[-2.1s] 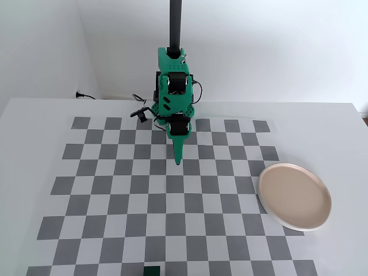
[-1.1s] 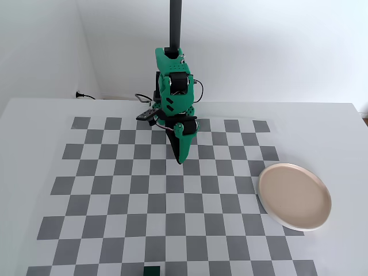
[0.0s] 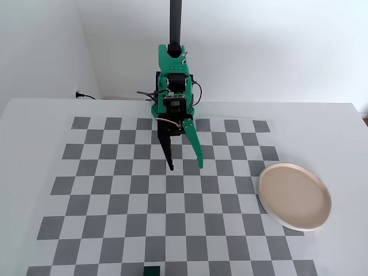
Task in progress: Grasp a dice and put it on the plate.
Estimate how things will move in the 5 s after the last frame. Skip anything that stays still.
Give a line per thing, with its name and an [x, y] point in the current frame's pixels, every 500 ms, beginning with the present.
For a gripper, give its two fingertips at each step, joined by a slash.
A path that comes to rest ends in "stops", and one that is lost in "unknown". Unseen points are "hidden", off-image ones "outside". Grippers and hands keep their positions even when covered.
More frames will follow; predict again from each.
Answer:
dark green cube dice: [152, 274] [152, 274] [152, 274] [152, 274] [152, 274] [152, 274] [152, 274] [150, 273] [158, 269] [209, 251] [252, 229]
gripper: [173, 171]/[199, 171] [164, 183]/[192, 185] [153, 210]/[182, 214] [147, 240]/[176, 244] [145, 261]/[174, 265] [140, 270]/[168, 274] outside outside outside [197, 269]/[212, 267] [250, 238]/[262, 233]

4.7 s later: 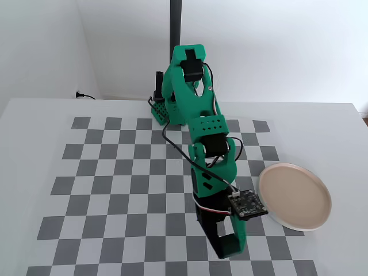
dark green cube dice: [229, 244] [267, 218] [293, 199] [300, 190] stops
gripper: [221, 259]/[235, 255] [264, 230]/[275, 224] [290, 213]/[299, 206] [305, 201]/[311, 193] [303, 201]/[309, 193] [296, 203]/[310, 187] [309, 195]/[324, 177] [304, 181]/[321, 165] [268, 169]/[291, 157] [225, 165]/[229, 164] [204, 162]/[204, 162]

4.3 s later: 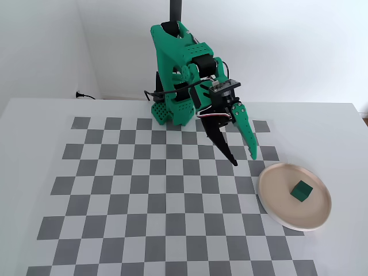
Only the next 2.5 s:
gripper: [239, 168]/[254, 162] [209, 164]/[209, 164] [193, 162]/[193, 162] [176, 165]/[176, 165] [170, 167]/[170, 167] [169, 166]/[169, 166]

